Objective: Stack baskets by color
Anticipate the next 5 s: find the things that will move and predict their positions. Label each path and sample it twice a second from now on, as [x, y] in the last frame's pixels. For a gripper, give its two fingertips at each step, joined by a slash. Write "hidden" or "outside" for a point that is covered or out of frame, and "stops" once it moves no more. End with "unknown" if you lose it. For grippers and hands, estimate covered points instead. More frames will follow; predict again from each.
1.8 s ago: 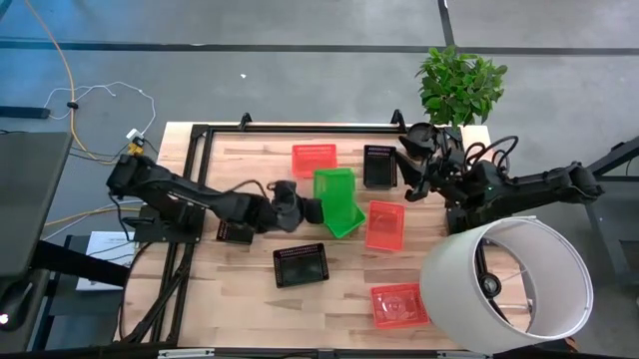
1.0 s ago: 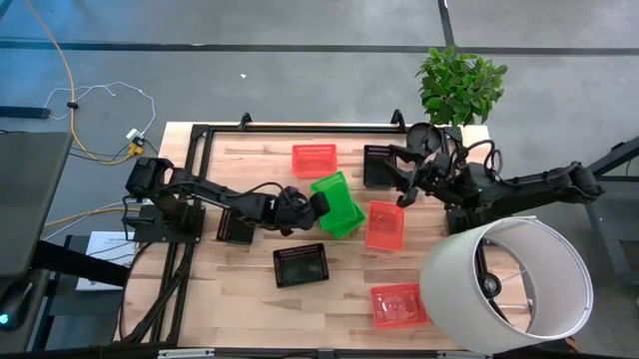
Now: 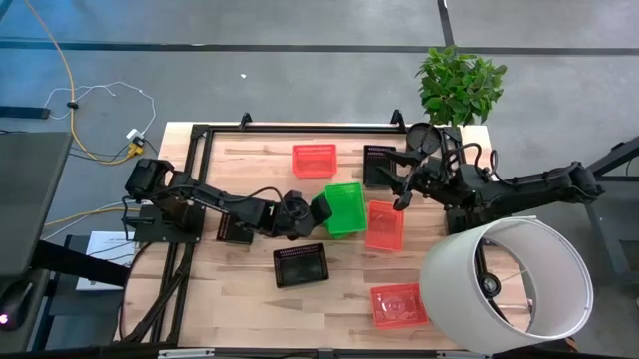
robot's left gripper: [325, 216]/[330, 213] [301, 183]/[309, 181] [286, 151]/[287, 152] [274, 183]/[274, 183] [273, 180]/[273, 180] [273, 178]/[273, 178] [272, 175]/[272, 175] [272, 174]/[272, 174] [272, 174]/[272, 174] [273, 178]/[273, 178] [274, 181]/[274, 181]
robot's right gripper: [377, 166]/[383, 152] [377, 173]/[380, 159] [368, 179]/[369, 177] [367, 195]/[367, 195] [366, 187]/[366, 187] [347, 187]/[347, 187] [349, 185]/[349, 185] [342, 195]/[342, 195] [341, 183]/[341, 183] [344, 190]/[344, 190] [348, 194]/[348, 194]

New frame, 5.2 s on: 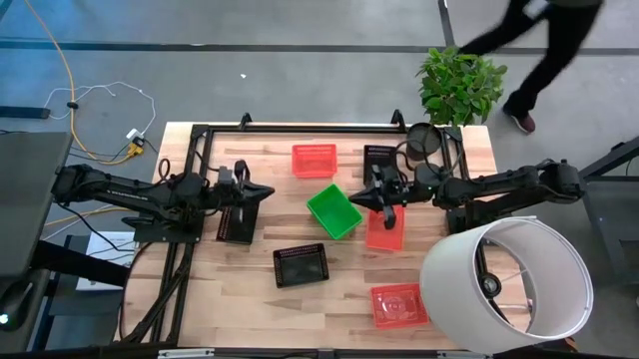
black plastic basket: [301, 265] [301, 265] [301, 265] [301, 265] [301, 265] [301, 265] [301, 265] [300, 263] [292, 249] [259, 184] [256, 196]
robot's left gripper: [275, 190]/[275, 190] [276, 197]/[276, 197] [276, 196]/[276, 196] [276, 195]/[276, 197] [276, 205]/[275, 218] [296, 232]/[295, 250] [294, 241]/[295, 257] [295, 252]/[295, 253] [288, 242]/[288, 242] [255, 171]/[255, 171] [262, 189]/[262, 189]

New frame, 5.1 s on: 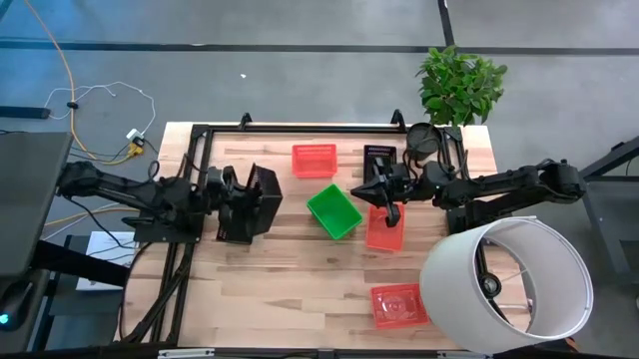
black plastic basket: [257, 199] [257, 191] [251, 189] [239, 197] [240, 211] [241, 217] [246, 220] [243, 218] [235, 220] [241, 220] [248, 219]
robot's left gripper: [263, 192]/[263, 192] [263, 192]/[263, 192] [239, 178]/[239, 178] [223, 203]/[223, 203] [223, 213]/[223, 213] [226, 221]/[226, 221] [232, 221]/[232, 221] [233, 220]/[233, 220] [207, 224]/[207, 224] [211, 220]/[211, 220] [229, 220]/[229, 220]

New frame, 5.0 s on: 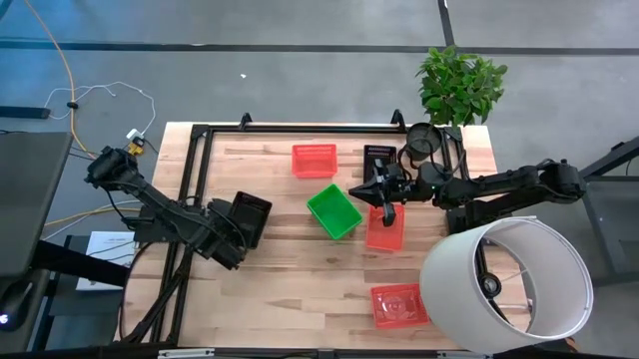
robot's left gripper: [229, 220]/[229, 220] [233, 210]/[233, 210] [230, 208]/[230, 208] [230, 215]/[230, 215] [232, 218]/[232, 218] [229, 219]/[231, 220] [225, 213]/[236, 218] [241, 171]/[247, 178] [283, 169]/[283, 183] stops
robot's right gripper: [349, 192]/[349, 192] [349, 192]/[349, 192] [348, 191]/[348, 191] [348, 191]/[348, 191] [348, 191]/[348, 191] [348, 191]/[348, 191] [348, 191]/[348, 191] [351, 186]/[351, 186] [354, 184]/[354, 184] [354, 184]/[354, 184] [348, 177]/[349, 177]

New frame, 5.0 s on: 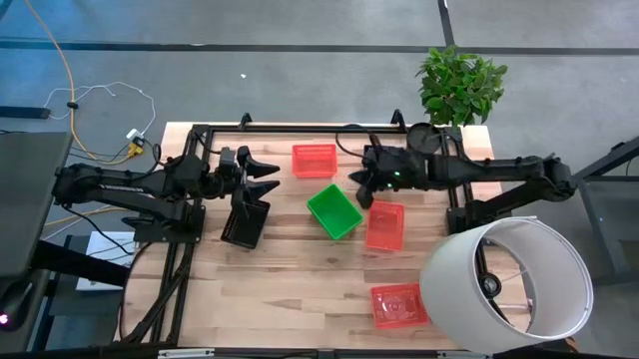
black plastic basket: [379, 167] [379, 167] [379, 167] [379, 167] [379, 167] [371, 177] [358, 195] [347, 206] [340, 207] [317, 209] [283, 213]
robot's left gripper: [280, 169]/[280, 182] [281, 174]/[280, 185] [281, 174]/[281, 174] [280, 170]/[280, 170] [280, 171]/[280, 171] [270, 174]/[270, 174] [257, 172]/[257, 172] [261, 190]/[261, 190] [267, 196]/[267, 196] [257, 167]/[257, 167] [245, 170]/[245, 170]
robot's right gripper: [348, 177]/[349, 177] [372, 181]/[380, 177] [388, 173]/[403, 174] [387, 171]/[401, 172] [384, 175]/[395, 175] [393, 173]/[393, 173] [375, 165]/[375, 165] [355, 196]/[355, 196] [354, 193]/[354, 193] [332, 207]/[332, 207] [284, 217]/[284, 217]

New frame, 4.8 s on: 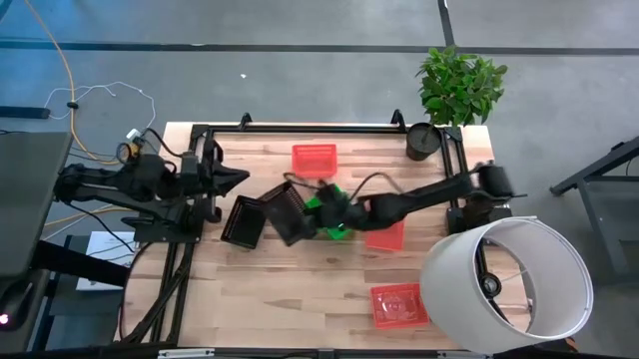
black plastic basket: [246, 222] [250, 221] [254, 220] [258, 219] stops
black plastic basket: [287, 212] [277, 214] [268, 216] [259, 217] stops
robot's right gripper: [304, 212]/[304, 212] [264, 221]/[264, 221] [257, 224]/[257, 224] [273, 224]/[274, 224] [276, 221]/[276, 221] [278, 221]/[278, 221] [279, 220]/[279, 220] [280, 215]/[280, 215] [280, 217]/[280, 217] [280, 222]/[280, 222] [278, 223]/[278, 223]

